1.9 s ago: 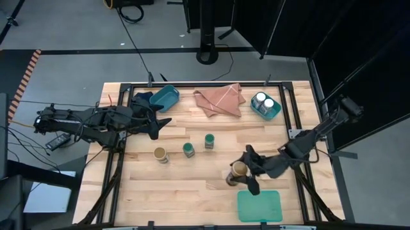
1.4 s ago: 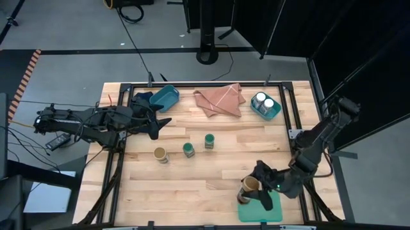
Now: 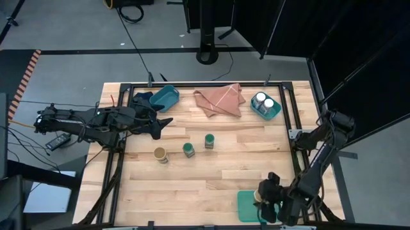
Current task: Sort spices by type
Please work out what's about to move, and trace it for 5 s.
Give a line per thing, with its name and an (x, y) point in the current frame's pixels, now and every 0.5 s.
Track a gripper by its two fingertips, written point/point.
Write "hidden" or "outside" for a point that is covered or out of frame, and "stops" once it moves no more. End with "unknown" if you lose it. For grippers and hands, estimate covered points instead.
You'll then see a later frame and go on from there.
spice jar with tan lid: (260, 197) (263, 197) (270, 196) (268, 195) (266, 197) (267, 198) (269, 199) stops
robot's left gripper: (165, 107)/(173, 118) (166, 107)/(173, 118) (166, 107)/(174, 118) (166, 107)/(174, 118) (166, 107)/(174, 118) (166, 107)/(174, 118) (166, 107)/(174, 118) (166, 107)/(174, 118) (166, 107)/(174, 118) (168, 113)/(174, 126) (165, 131)/(168, 144)
robot's right gripper: (255, 204)/(257, 192) (256, 204)/(260, 192) (263, 201)/(267, 190) (260, 201)/(265, 190) (260, 200)/(265, 190) (260, 202)/(265, 190) (261, 203)/(267, 192) (261, 203)/(267, 191) (258, 193)/(265, 180) (252, 178)/(261, 167) (246, 170)/(255, 159)

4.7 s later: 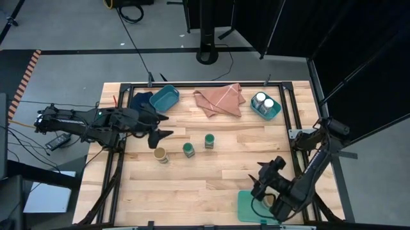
spice jar with tan lid: (161, 155) (161, 155) (161, 155) (161, 155) (161, 155) (161, 155) (162, 154) (163, 150) (164, 148) (165, 146) (165, 144)
robot's left gripper: (169, 119)/(173, 132) (163, 132)/(166, 145) (161, 140)/(163, 155) (152, 138)/(157, 153) (149, 142)/(153, 157) (152, 148)/(156, 162) (155, 150)/(159, 162) (157, 145)/(161, 156) (157, 144)/(162, 155) stops
robot's right gripper: (250, 175)/(258, 164) (246, 169)/(254, 159) (244, 168)/(253, 158) (244, 167)/(253, 158) (243, 165)/(252, 156) (241, 164)/(251, 156) (240, 162)/(249, 155) (236, 157)/(245, 150) (229, 156)/(239, 148) stops

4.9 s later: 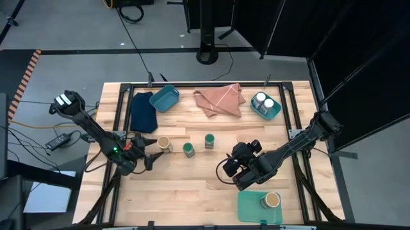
spice jar with tan lid: (165, 144) (165, 144) (165, 144) (166, 144) (167, 143) (168, 143) (175, 144) (183, 146) (185, 142) (187, 138) (190, 135)
robot's left gripper: (159, 142)/(164, 153) (161, 143)/(166, 156) (164, 139)/(169, 152) (165, 137)/(170, 150) (165, 136)/(170, 146) (169, 138)/(173, 147) (178, 145)/(180, 155) (186, 142)/(187, 154) (189, 134)/(191, 146) (189, 134)/(191, 145) (190, 129)/(192, 140)
robot's right gripper: (227, 154)/(237, 147) (226, 154)/(236, 146) (225, 154)/(234, 147) (225, 154)/(234, 147) (225, 154)/(234, 147) (221, 152)/(230, 144) (206, 143)/(212, 131) (199, 140)/(200, 125) (203, 142)/(203, 128) (200, 140)/(200, 126) (196, 130)/(197, 113)

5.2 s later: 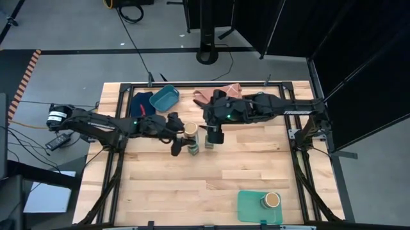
spice jar with tan lid: (192, 133) (206, 135) (206, 134) (206, 133) (206, 132) (206, 132) (206, 131) (206, 131) (206, 131) hidden hidden
robot's left gripper: (194, 130)/(195, 141) (208, 132)/(208, 144) (208, 129)/(209, 141) (208, 127)/(209, 140) stops
robot's right gripper: (199, 127)/(201, 111) (210, 138)/(210, 123) (209, 135)/(209, 118) (207, 135)/(209, 118) (204, 125)/(206, 109) (205, 126)/(208, 110) (206, 136)/(206, 117) (206, 135)/(207, 116) (204, 138)/(205, 119) stops

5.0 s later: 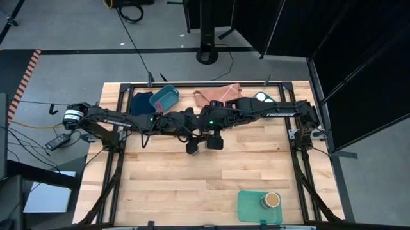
spice jar with tan lid: hidden hidden hidden (207, 132) (207, 133) (212, 134) (225, 136) (240, 142) (245, 151) (249, 167) (252, 180)
robot's left gripper: (208, 125)/(209, 138) (208, 125)/(209, 138) (207, 125)/(209, 139) (200, 128)/(201, 142) (181, 120)/(184, 133) (176, 120)/(179, 132) stops
robot's right gripper: (205, 136)/(206, 121) (205, 136)/(206, 123) (206, 136)/(208, 123) (206, 136)/(208, 123) (207, 136)/(209, 123) (210, 141)/(211, 128) (225, 140)/(227, 126) (241, 146)/(246, 132) (244, 155)/(249, 142) (250, 170)/(257, 157) (252, 184)/(260, 172)

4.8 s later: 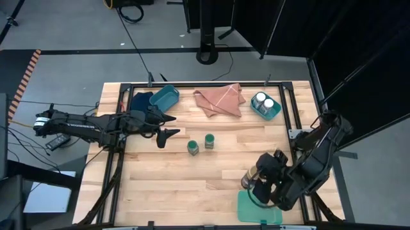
spice jar with tan lid: (252, 177) (252, 184) (252, 191) (253, 195) (252, 197) hidden hidden hidden hidden hidden hidden
robot's right gripper: (251, 181)/(258, 169) (252, 187)/(259, 176) (250, 193)/(257, 182) (251, 197)/(257, 185) (250, 203)/(255, 190) (249, 201)/(253, 189) (248, 202)/(251, 188) (249, 204)/(251, 190) (250, 206)/(253, 191) (249, 205)/(253, 190) (247, 203)/(251, 189)

